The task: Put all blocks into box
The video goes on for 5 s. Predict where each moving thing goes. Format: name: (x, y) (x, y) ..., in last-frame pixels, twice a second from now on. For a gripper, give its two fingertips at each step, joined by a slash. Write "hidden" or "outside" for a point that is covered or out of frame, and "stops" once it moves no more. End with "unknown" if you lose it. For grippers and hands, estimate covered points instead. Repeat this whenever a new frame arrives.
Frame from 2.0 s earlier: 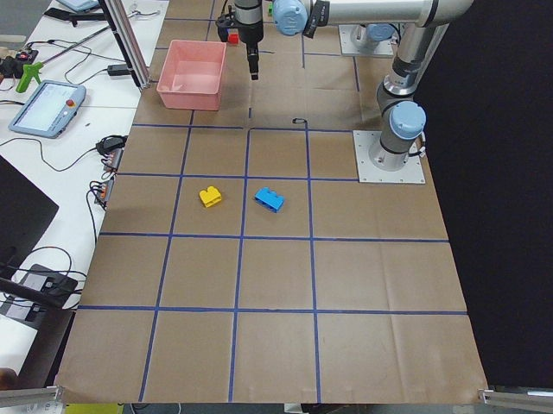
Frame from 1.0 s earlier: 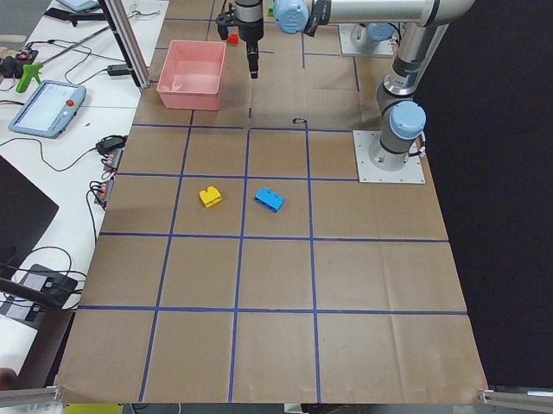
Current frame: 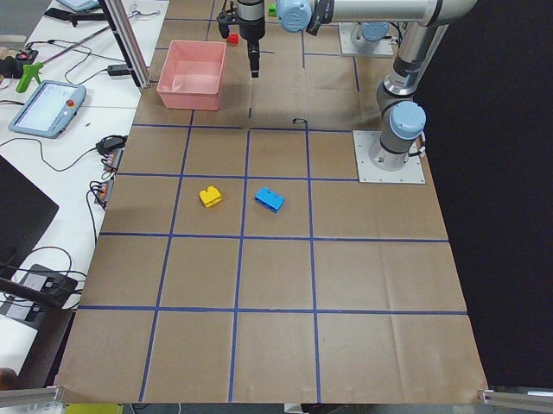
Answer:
robot's left gripper: (255, 80)/(253, 63) (255, 122)/(256, 103) (262, 172)/(268, 149) (257, 174)/(274, 154) (257, 173)/(276, 156) (249, 193)/(267, 178) (249, 203)/(266, 188) (255, 204)/(271, 189) (261, 208)/(276, 192) (260, 206)/(275, 191) (260, 206)/(270, 195)
robot's right gripper: outside outside outside outside (268, 1)/outside (271, 4)/outside (270, 8)/outside (272, 10)/(273, 1) (272, 11)/(274, 2) (275, 11)/(275, 5) (271, 2)/outside

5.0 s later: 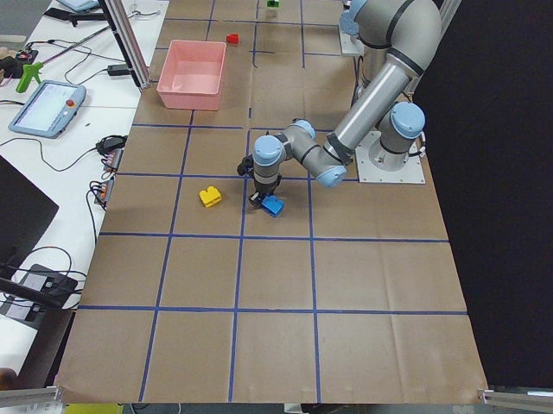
blue block: (270, 204) (256, 204) (242, 190) (229, 168) (216, 145) (203, 113) (190, 80) (195, 71) (202, 69) (203, 85) (203, 88)
green block: (273, 3) hidden hidden hidden (183, 43) (190, 58) (198, 75) (198, 78) (198, 78) (198, 77) hidden
robot's left gripper: (260, 205)/(270, 195) (250, 208)/(261, 198) (221, 193)/(233, 181) (209, 171)/(219, 158) (197, 139)/(203, 125) (179, 99)/(182, 86) (184, 73)/(185, 61) (192, 72)/(192, 61) (194, 73)/(196, 63) (190, 72)/(192, 61) (182, 74)/(185, 58)
robot's right gripper: (272, 4)/outside outside outside (180, 28)/(177, 22) (189, 49)/(186, 43) (191, 46)/(187, 36) (192, 11)/(190, 0) (208, 8)/outside (223, 24)/(223, 12) (231, 35)/(232, 24) (234, 41)/(236, 29)

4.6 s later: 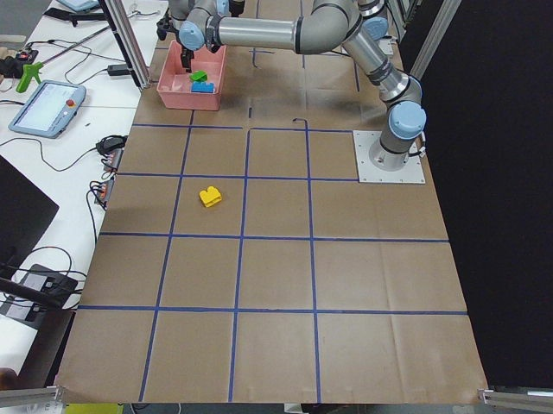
yellow block: (210, 197) (210, 197) (210, 197) (210, 197) (210, 197) (210, 197) (210, 197) (210, 197) (207, 196) (203, 189) (191, 144)
red block: hidden hidden (232, 39) (228, 31) (223, 23) (210, 29) (195, 36) (180, 44) (179, 61) (181, 78) (181, 78)
robot's left gripper: (189, 72)/(192, 60) (179, 76)/(181, 60) (165, 110)/(167, 91) (168, 168)/(167, 146) (199, 187)/(189, 167) (208, 195)/(195, 177) (212, 204)/(199, 186) (215, 206)/(202, 189) (214, 205)/(206, 193) (207, 200)/(198, 189) (189, 170)/(182, 156)
robot's right gripper: (232, 37)/(234, 26) (234, 41)/(236, 30) (234, 42)/(236, 31) (236, 42)/(236, 38) (226, 27)/(227, 23) (211, 9)/(212, 5) (195, 39)/(196, 36) (183, 50)/(184, 46) (179, 48)/(181, 39) (183, 40)/(186, 31) (204, 13)/(204, 2)

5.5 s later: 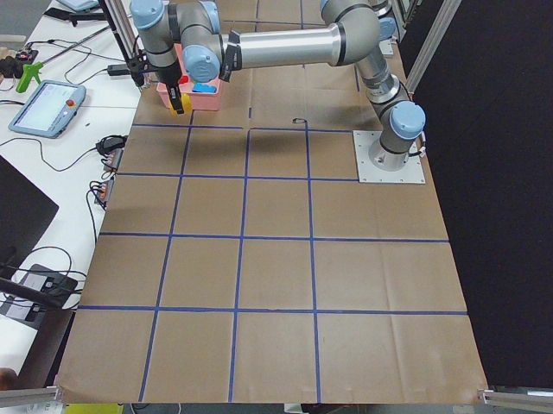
yellow block: (180, 103) (186, 90) (193, 77) (182, 82) (172, 87) stops
robot's left gripper: (181, 114)/(179, 101) (188, 86)/(188, 74) (192, 83)/(194, 73) (183, 82)/(186, 69) (180, 75)/(184, 59) (188, 63)/(191, 47) (223, 71)/(226, 55) (248, 86)/(250, 68) (249, 84)/(251, 66) stops

